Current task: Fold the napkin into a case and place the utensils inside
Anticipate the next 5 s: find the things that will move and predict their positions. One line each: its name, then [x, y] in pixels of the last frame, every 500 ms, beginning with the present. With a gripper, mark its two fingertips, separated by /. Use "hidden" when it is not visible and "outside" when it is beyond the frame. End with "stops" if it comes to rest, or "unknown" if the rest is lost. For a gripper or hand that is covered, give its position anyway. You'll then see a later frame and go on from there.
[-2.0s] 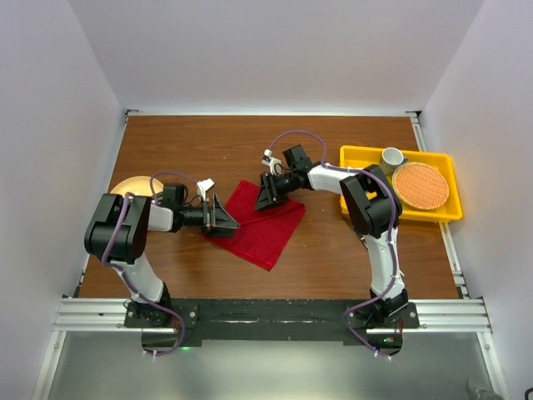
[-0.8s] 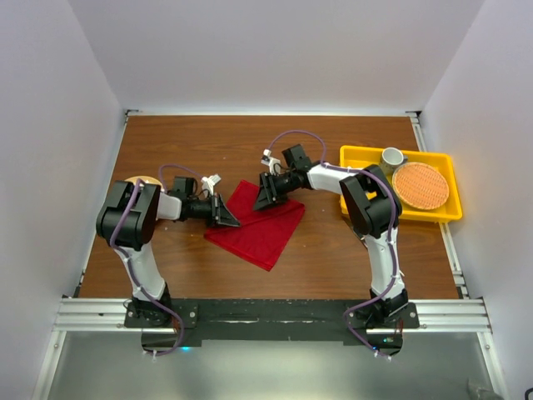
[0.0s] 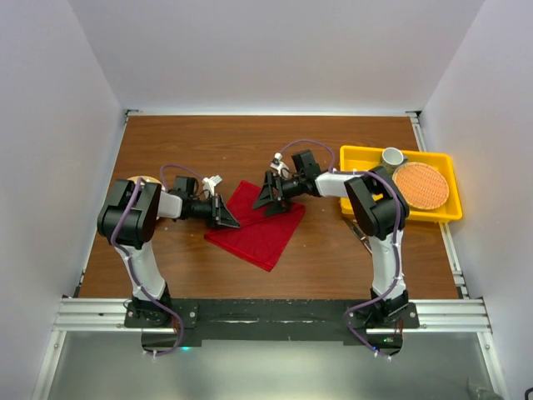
red cloth napkin: [256, 225] [256, 225] [256, 225] [256, 225] [256, 227] [258, 228] [259, 230] [257, 235] [255, 237] stops
robot's left gripper: [240, 225]/[240, 225] [240, 225]/[240, 225] [239, 224]/[239, 224] [236, 227]/[236, 227] [231, 235]/[232, 235] [230, 195]/[232, 196] [234, 228]/[234, 228] [227, 226]/[227, 226] [235, 204]/[236, 206] [253, 188]/[257, 193] [266, 201]/[268, 204]
robot's right gripper: [253, 208]/[263, 214] [266, 206]/[273, 214] [269, 207]/[276, 215] [270, 207]/[276, 215] [271, 210]/[276, 216] [274, 226]/[282, 232] [271, 198]/[276, 198] [280, 222]/[283, 222] [274, 229]/[280, 228] [280, 201]/[289, 200] [278, 204]/[288, 204]

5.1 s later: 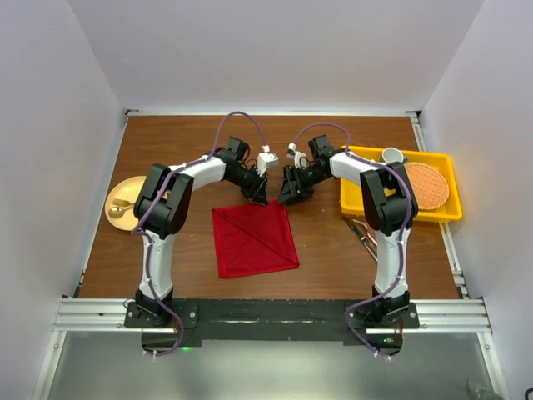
red cloth napkin: [255, 238] [255, 238] [255, 238] [255, 238] [254, 241] [254, 242] [255, 240] [257, 239] [258, 239] [254, 214] [249, 158]
robot's left gripper: [267, 201]/[268, 203] [268, 202]/[268, 202] [269, 203]/[270, 204] [271, 202]/[271, 203] [232, 186]/[237, 194] [237, 197]/[240, 205] [235, 202]/[237, 210] [228, 211]/[228, 214] [224, 216]/[224, 216] [222, 197]/[222, 197] [212, 131]/[212, 131]
robot's right gripper: [278, 203]/[287, 204] [278, 203]/[285, 204] [278, 203]/[283, 205] [279, 203]/[281, 204] [279, 205]/[279, 205] [276, 203]/[276, 203] [275, 203]/[275, 203] [274, 201]/[274, 201] [274, 201]/[274, 201] [276, 188]/[276, 188] [273, 131]/[273, 131]

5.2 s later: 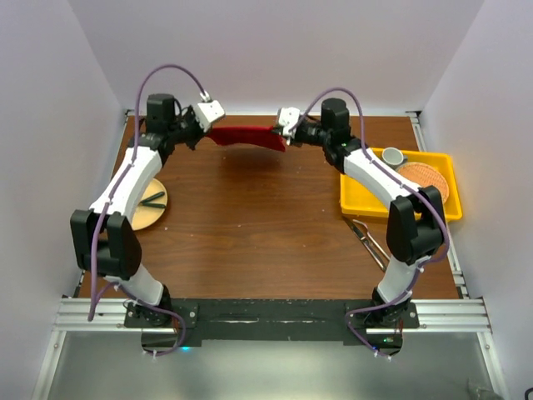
red cloth napkin: [247, 138] [244, 190] [252, 208] [254, 216] [253, 221] stops
robot's left gripper: [209, 131]/[209, 131] [219, 217]/[219, 217] [223, 236]/[223, 236] [225, 245]/[225, 246] [228, 235]/[229, 245] [236, 226]/[236, 227] [234, 232]/[234, 233] [229, 244]/[229, 244] [226, 219]/[235, 239] [219, 196]/[236, 206] [229, 230]/[242, 228]
robot's right gripper: [272, 130]/[272, 130] [276, 213]/[276, 213] [281, 238]/[281, 238] [283, 247]/[283, 247] [295, 250]/[282, 235] [288, 197]/[295, 188] [282, 206]/[294, 206] [283, 202]/[285, 203] [285, 194]/[297, 194] [268, 249]/[281, 249] [273, 249]/[287, 253]

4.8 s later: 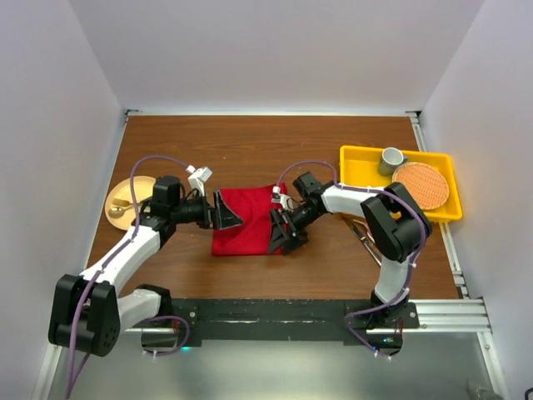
robot's left gripper: [228, 219]/[242, 221] [229, 238]/[241, 233] [236, 244]/[239, 243] [231, 257]/[235, 253] [231, 214]/[240, 215] [241, 216]/[246, 215] [237, 222]/[241, 220] [243, 212]/[250, 211] [245, 224]/[249, 222] stops
robot's right gripper: [269, 252]/[282, 253] [273, 248]/[286, 253] [260, 230]/[272, 234] [266, 240]/[278, 246] [257, 194]/[267, 195] [264, 186]/[274, 194] [270, 188]/[276, 196] [257, 181]/[264, 189] [250, 195]/[258, 208] [260, 196]/[267, 207] [253, 190]/[259, 203]

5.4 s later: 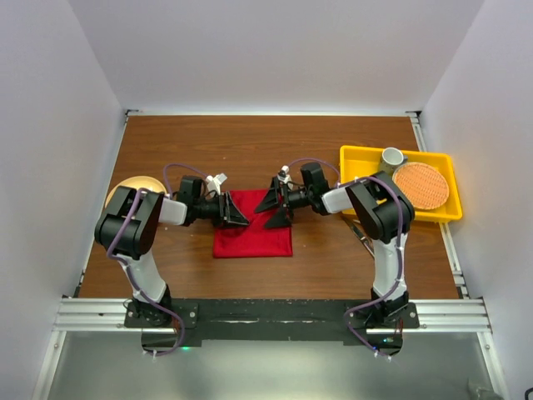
robot's left gripper: [244, 225]/[248, 223] [241, 222]/[249, 220] [211, 139]/[232, 158] [212, 162]/[231, 175] [218, 173]/[232, 180] [216, 173]/[231, 179] [211, 175]/[226, 181] [236, 190]/[238, 192] [276, 213]/[276, 213] stops
robot's right gripper: [255, 212]/[263, 226] [258, 213]/[266, 221] [258, 155]/[270, 141] [279, 175]/[294, 176] [279, 183]/[289, 187] [277, 184]/[284, 188] [279, 186]/[281, 187] [276, 191]/[276, 191] stops

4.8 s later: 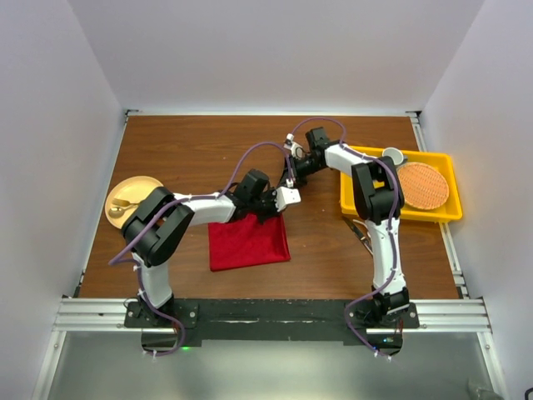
red cloth napkin: [248, 232] [248, 232] [248, 232] [248, 233] [249, 235] [250, 237] [252, 237] [257, 236] stops
robot's left gripper: [279, 214]/[279, 214] [278, 214]/[278, 214] [275, 214]/[275, 214] [264, 231]/[264, 231] [263, 239]/[263, 239] [262, 238]/[262, 238] [258, 237]/[258, 237] [260, 240]/[260, 240] [261, 239]/[261, 239] [245, 208]/[248, 212] [220, 204]/[227, 208]
robot's right gripper: [276, 192]/[276, 192] [275, 194]/[275, 194] [277, 203]/[277, 203] [277, 203]/[277, 203] [276, 213]/[276, 213] [284, 220]/[284, 220] [284, 218]/[284, 218] [282, 215]/[282, 215] [290, 225]/[290, 225] stops

